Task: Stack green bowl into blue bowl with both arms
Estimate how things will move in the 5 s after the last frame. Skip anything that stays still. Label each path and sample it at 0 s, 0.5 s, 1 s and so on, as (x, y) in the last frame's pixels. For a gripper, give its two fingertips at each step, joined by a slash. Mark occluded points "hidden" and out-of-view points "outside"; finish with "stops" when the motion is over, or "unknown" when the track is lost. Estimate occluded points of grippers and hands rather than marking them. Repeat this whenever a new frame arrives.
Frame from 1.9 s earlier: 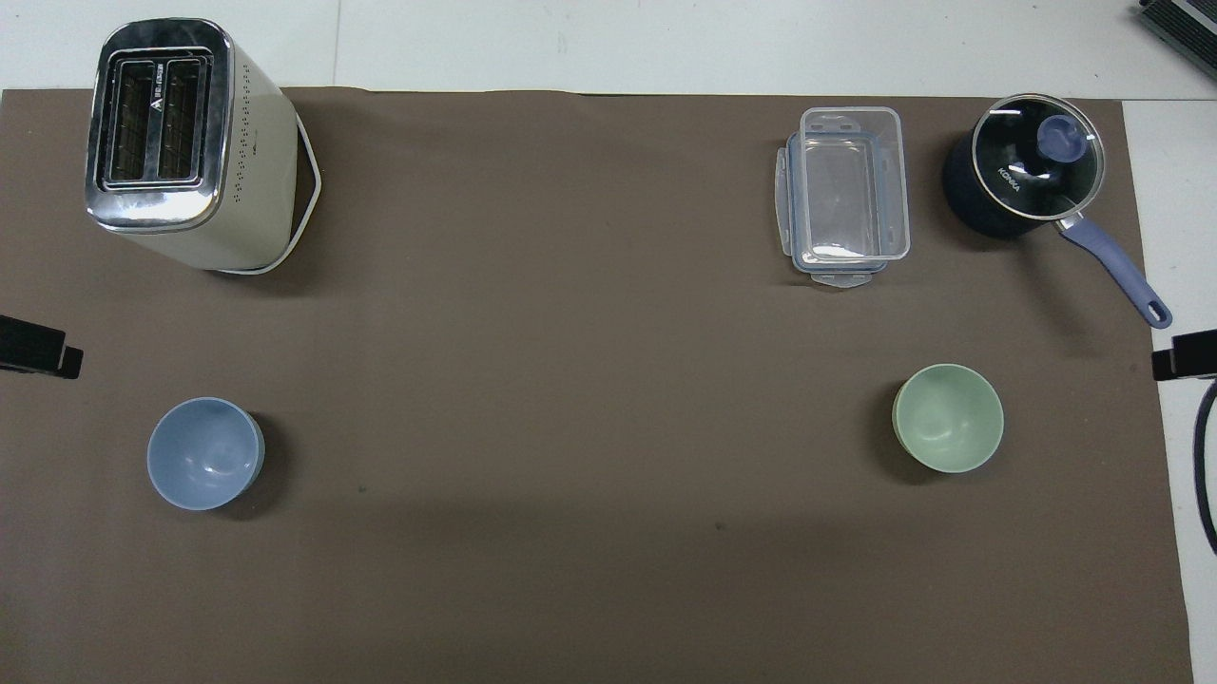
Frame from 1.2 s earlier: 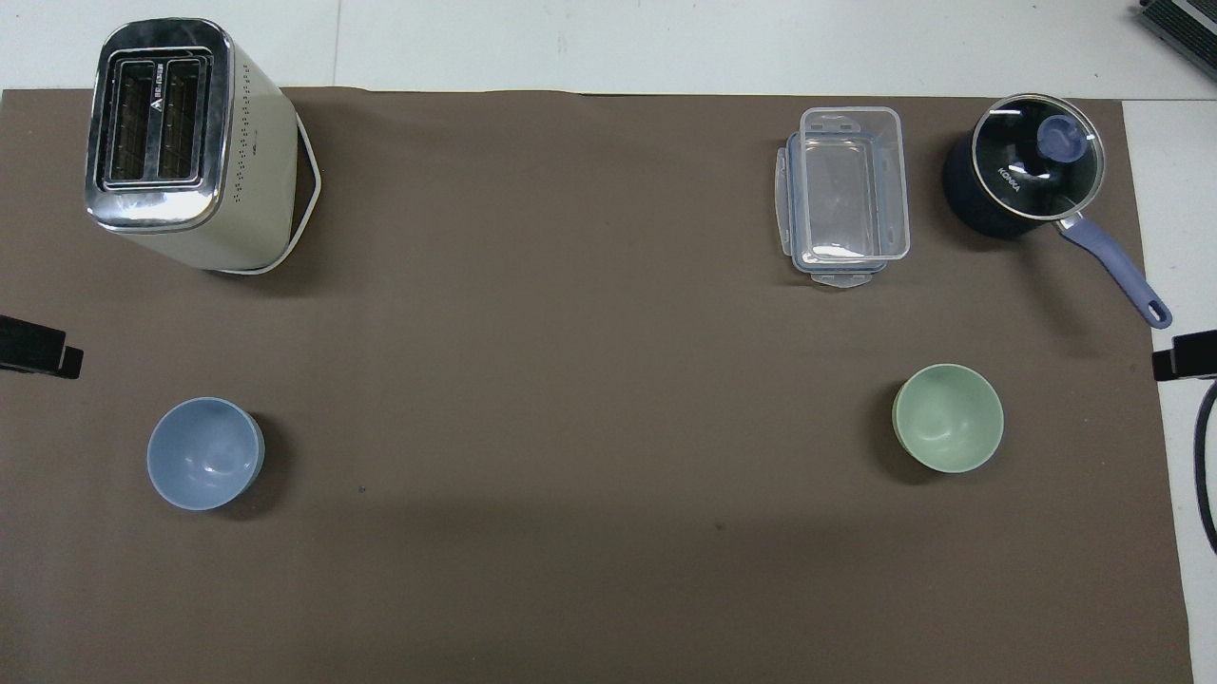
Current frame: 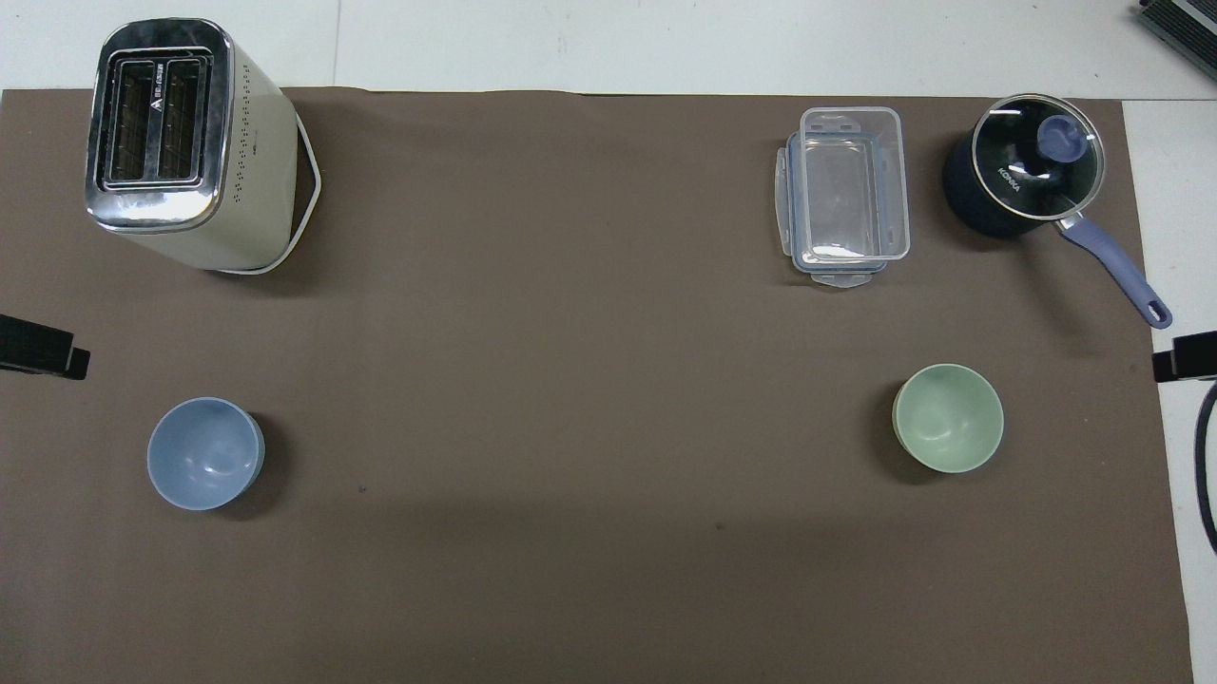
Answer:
blue bowl: (205, 454) (205, 454) (205, 454) (205, 454) (205, 454) (212, 462) (280, 459) (427, 451) (539, 448) (590, 441) (591, 439)
robot's left gripper: (72, 362)/outside (110, 393)/(4, 389) (136, 424)/(53, 420) (172, 452)/(114, 450) (173, 459)/(132, 459) (159, 461)/(155, 461) (210, 454)/(207, 454) (370, 449)/(366, 449) (519, 447)/(516, 447) (543, 442)/(540, 443) (568, 436)/(517, 442)
robot's right gripper: outside/(1171, 367) outside/(1172, 367) outside/(1172, 367) outside/(1172, 368) outside/(1172, 370) outside/(1173, 371) outside/(1145, 380) (1159, 367)/(1065, 366) (1068, 360)/(992, 369) (1028, 397)/(962, 410) (1031, 409)/(968, 425)

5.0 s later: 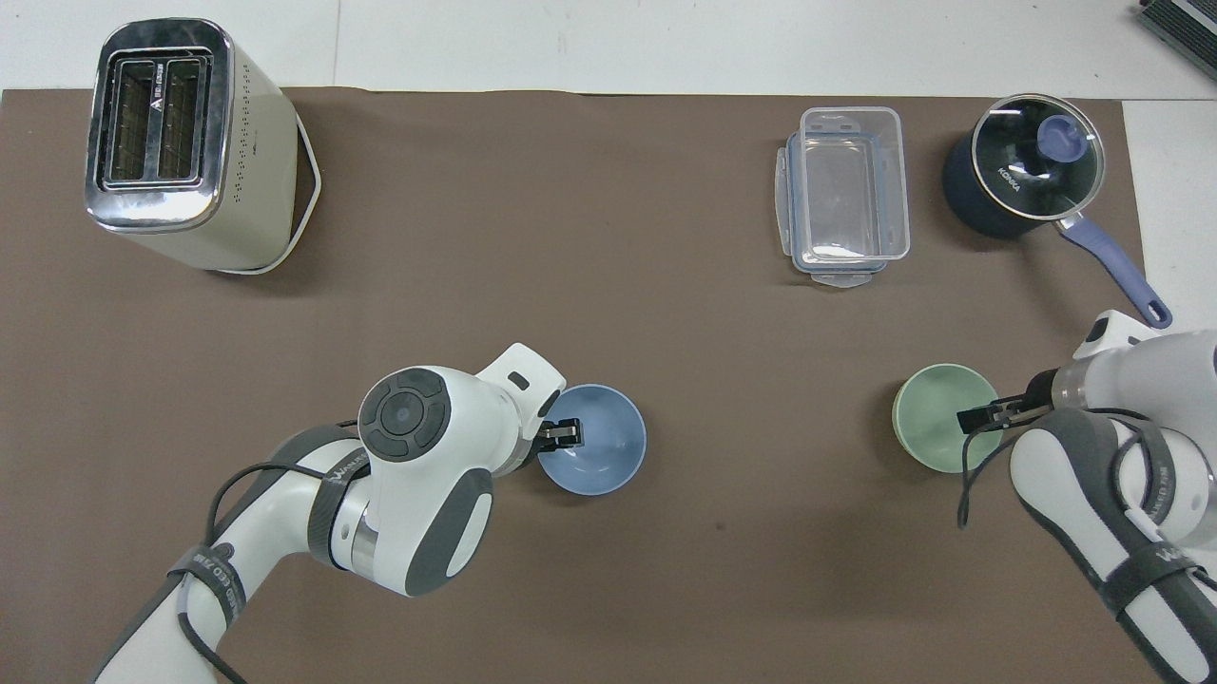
green bowl: (947, 418) (947, 418) (947, 418) (954, 401) (985, 378) (941, 368) (789, 377) (669, 395) (613, 417) (591, 433) (586, 431)
robot's left gripper: (566, 436)/(519, 442) (528, 422)/(453, 428) (324, 331)/(227, 334) (152, 304)/(41, 303) (106, 298)/outside (100, 304)/outside (106, 332)/outside stops
robot's right gripper: (1028, 409)/(965, 424) (1033, 410)/(971, 425) (1004, 413)/(981, 418) (1001, 396)/(998, 396) (1050, 367)/(1047, 367) (1005, 354)/(1001, 354) (840, 370)/(837, 370) (727, 397)/(723, 397) (667, 421)/(664, 421) (646, 434)/(643, 434) (638, 431)/(635, 431)

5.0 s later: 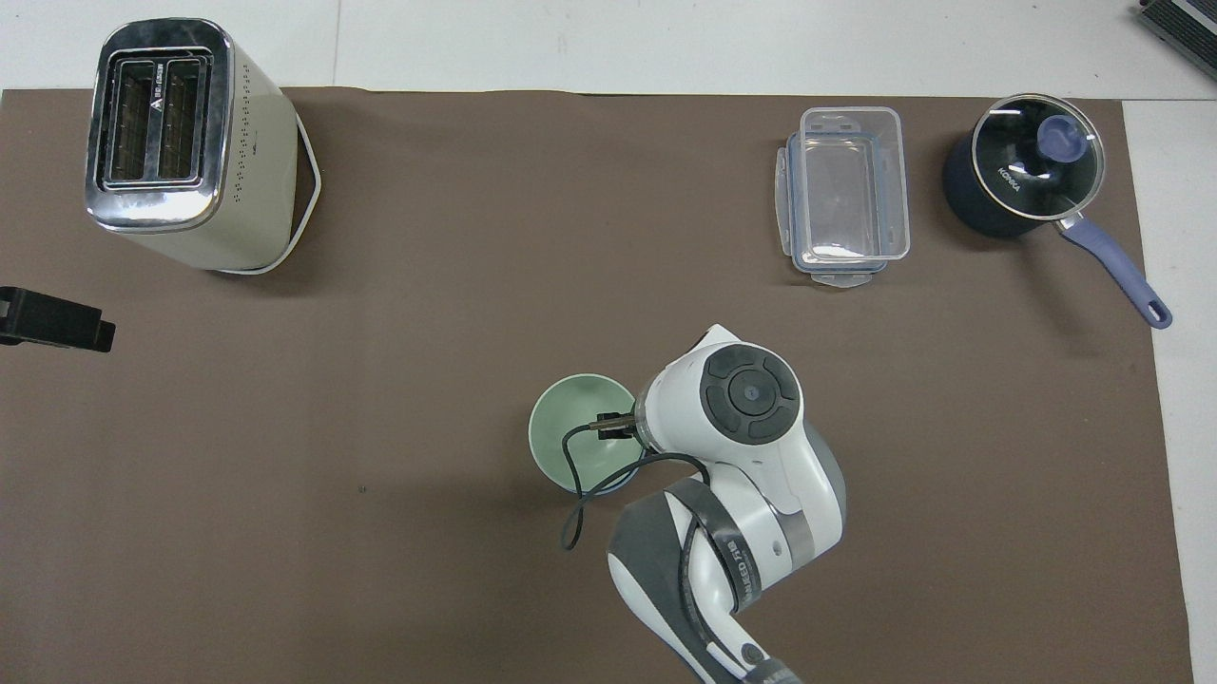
robot's right gripper: (638, 431)/(635, 431) (638, 431)/(635, 431) (640, 435)/(637, 435) (641, 436)/(638, 437) (642, 437)/(638, 438) (658, 425)/(616, 428) (767, 362)/(690, 355) (916, 365)/(834, 351) (1052, 411)/(963, 392) (1165, 388)/(1076, 370) outside/(1137, 311)

